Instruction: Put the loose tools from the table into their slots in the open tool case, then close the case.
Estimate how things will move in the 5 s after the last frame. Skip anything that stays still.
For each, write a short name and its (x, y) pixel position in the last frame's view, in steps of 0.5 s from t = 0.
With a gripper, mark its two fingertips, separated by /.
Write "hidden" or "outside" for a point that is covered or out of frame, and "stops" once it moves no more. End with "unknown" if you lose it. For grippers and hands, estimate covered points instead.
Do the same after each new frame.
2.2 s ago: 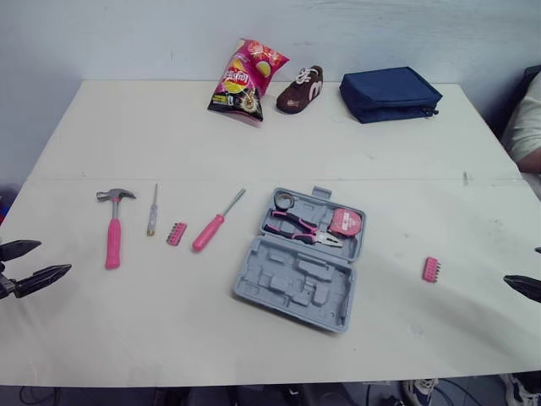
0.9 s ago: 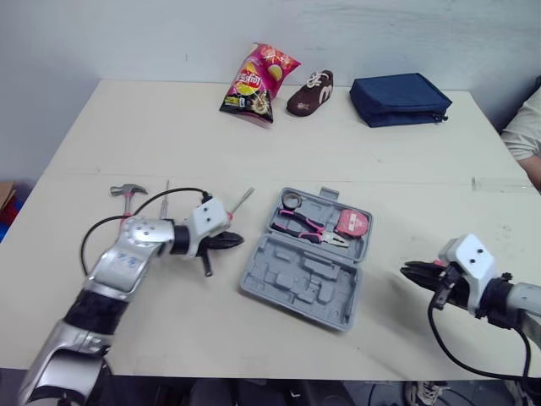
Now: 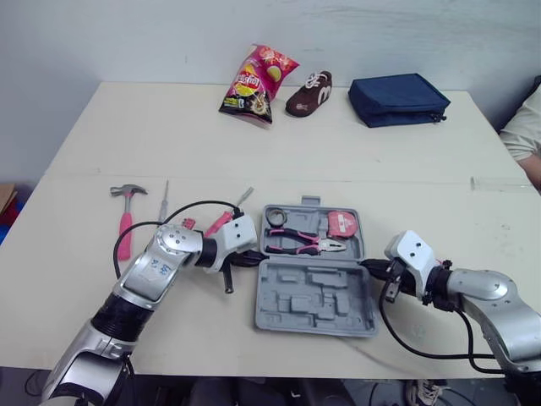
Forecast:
grey tool case: (314, 271) (314, 272) (317, 274) (320, 276) (321, 276) (324, 277) (328, 277) (328, 277) (326, 275) (328, 275) (330, 277)
clear tester screwdriver: (163, 207) (162, 208) (165, 208) (167, 208) (170, 205) (178, 197) (185, 190) (231, 217) (315, 279) (317, 274) (320, 274)
pink-handled hammer: (126, 220) (125, 221) (128, 220) (130, 220) (132, 219) (137, 216) (142, 214) (144, 213) (141, 213) (143, 212) (146, 211)
pink bit holder: (185, 228) (184, 229) (187, 229) (189, 229) (191, 228) (194, 226) (198, 224) (199, 223) (197, 223) (199, 222) (202, 222)
pink bit holder: (437, 271) (436, 271) (437, 273) (440, 276) (442, 277) (447, 280) (451, 283) (452, 284) (448, 282) (450, 283) (453, 284)
left gripper: (267, 256)/(267, 260) (252, 264)/(254, 267) (104, 258)/(129, 272) (38, 257)/(77, 269) (84, 237)/(118, 251) (123, 220)/(145, 230) (161, 204)/(172, 210) (220, 221)/(222, 226) (293, 274)/(292, 281) (301, 268)/(300, 276) (313, 256)/(310, 279)
right gripper: (360, 261)/(359, 265) (371, 266)/(369, 269) (491, 242)/(466, 266) (527, 232)/(495, 258) (484, 223)/(456, 252) (429, 218)/(408, 254) (374, 214)/(360, 256) (356, 230)/(346, 276) (386, 268)/(375, 314) (390, 268)/(376, 312) (385, 261)/(369, 305)

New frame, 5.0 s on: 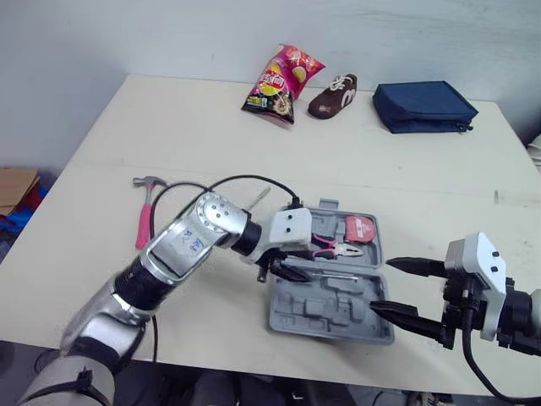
left gripper: (313, 256)/(310, 279) (318, 264)/(317, 277) (304, 270)/(306, 275) (211, 267)/(225, 273) (119, 264)/(145, 271) (75, 252)/(110, 261) (123, 233)/(157, 249) (178, 219)/(208, 238) (182, 216)/(208, 230) (165, 217)/(188, 225) (149, 218)/(168, 219)
right gripper: (385, 261)/(369, 305) (385, 259)/(367, 301) (396, 259)/(376, 297) (456, 266)/(435, 298) (517, 272)/(494, 300) (539, 270)/(521, 296) (483, 244)/(462, 276) (395, 230)/(377, 271) (360, 230)/(345, 274) (355, 230)/(340, 273) (350, 230)/(335, 272)

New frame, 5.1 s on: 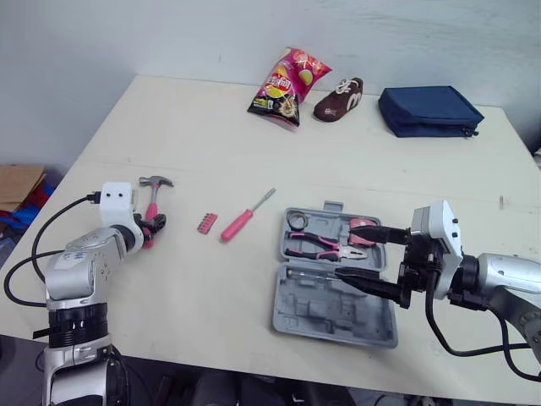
pink-handled hammer: (152, 211) (203, 214) (296, 249) (334, 291) (335, 294) (334, 295) stops
left gripper: (145, 218)/(164, 218) (193, 215)/(204, 221) (285, 244)/(288, 258) (322, 285)/(323, 297) (333, 279)/(335, 294) (343, 271)/(344, 289) (343, 283)/(344, 295) (344, 295)/(343, 301) (333, 291)/(331, 297) (189, 248)/(203, 262) (135, 234)/(161, 251)
right gripper: (349, 230)/(334, 271) (357, 245)/(345, 289) (378, 282)/(368, 328) (395, 303)/(383, 347) (400, 299)/(384, 340) (402, 292)/(384, 332) (404, 295)/(386, 336) (406, 299)/(388, 339) (409, 291)/(388, 331) (499, 292)/(468, 317) (526, 283)/(492, 303)

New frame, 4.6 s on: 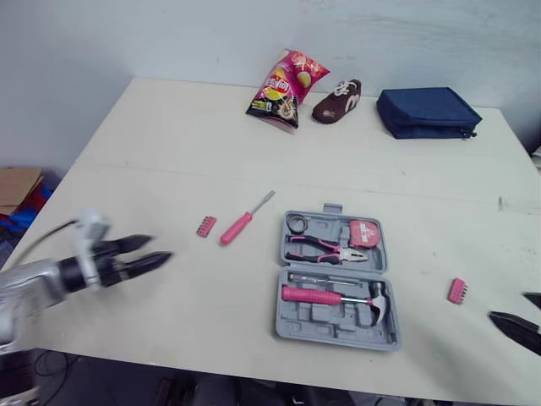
pink bit holder: (206, 227) (205, 227) (203, 226) (203, 225) (203, 223) (206, 222) (276, 274) (294, 308) (296, 302) (303, 304) (306, 306)
left gripper: (154, 238)/(172, 254) (130, 233)/(159, 250) (161, 224)/(191, 239) (185, 219)/(211, 233) (190, 223)/(206, 232) (197, 221)/(204, 231) (270, 263)/(267, 277) (286, 302)/(283, 312) (289, 296)/(287, 308) (294, 298)/(293, 309) (304, 293)/(302, 324)
right gripper: (522, 293)/(488, 315) (527, 280)/(493, 301) (431, 239)/(408, 276) (365, 217)/(348, 266) (359, 218)/(343, 266) (356, 224)/(341, 272) (367, 262)/(356, 311) (369, 281)/(363, 332) (364, 280)/(356, 332) (360, 278)/(351, 329) (357, 277)/(348, 327)

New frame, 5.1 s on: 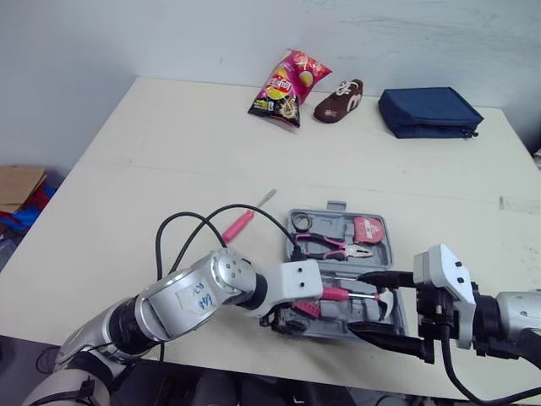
grey tool case: (343, 277) (343, 276) (342, 276) (341, 276) (338, 276) (332, 276) (328, 278) stops
clear tester screwdriver: (329, 276) (329, 276) (328, 276) (327, 276) (324, 276) (318, 276) stops
pink-handled hammer: (341, 294) (341, 294) (340, 294) (338, 294) (336, 293) (330, 293) (325, 295) stops
pink bit holder: (306, 307) (307, 306) (306, 307) (305, 308) (302, 309) (296, 309) (290, 308) stops
pink bit holder: (460, 290) (459, 289) (457, 289) (454, 289) (452, 287) (445, 285) stops
left gripper: (306, 291)/(304, 329) (310, 287)/(304, 311) (312, 294)/(307, 309) (315, 303)/(312, 310) (313, 304)/(311, 309) (307, 303)/(306, 308) (301, 300)/(299, 305) (295, 297)/(293, 302) (294, 285)/(292, 290) (294, 290)/(291, 296) (293, 301)/(290, 306)
right gripper: (356, 277)/(347, 327) (355, 276)/(345, 324) (356, 276)/(345, 323) (357, 277)/(345, 322) (357, 271)/(344, 316) (356, 268)/(344, 313) (357, 266)/(344, 311) (357, 268)/(343, 313) stops

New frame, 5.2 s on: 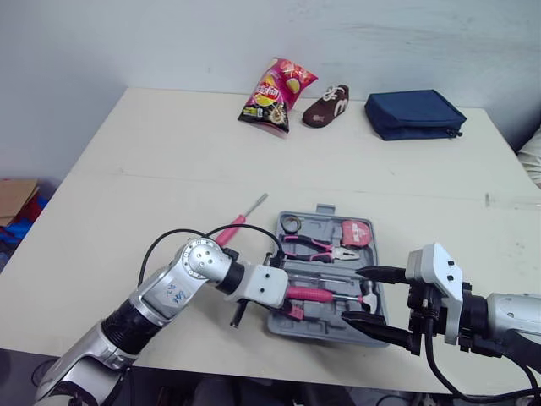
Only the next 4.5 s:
pink bit holder: (446, 286) (449, 286) (454, 289) (453, 288) (450, 284) (450, 283) (450, 284) (410, 292) (348, 308) (339, 312)
left gripper: (292, 304)/(290, 310) (233, 278)/(239, 291) (147, 240)/(164, 265) (197, 227)/(209, 263) (304, 223)/(300, 278) (332, 233)/(322, 294) (324, 232)/(314, 292) (304, 250)/(292, 308) (285, 273)/(271, 328) (289, 273)/(277, 327)
right gripper: (355, 271)/(341, 316) (410, 279)/(388, 315) (511, 294)/(478, 320) (518, 295)/(479, 311) (474, 285)/(430, 288) (458, 273)/(425, 281) (457, 279)/(435, 285) (417, 291)/(409, 300) (352, 300)/(350, 318) (342, 303)/(340, 320)

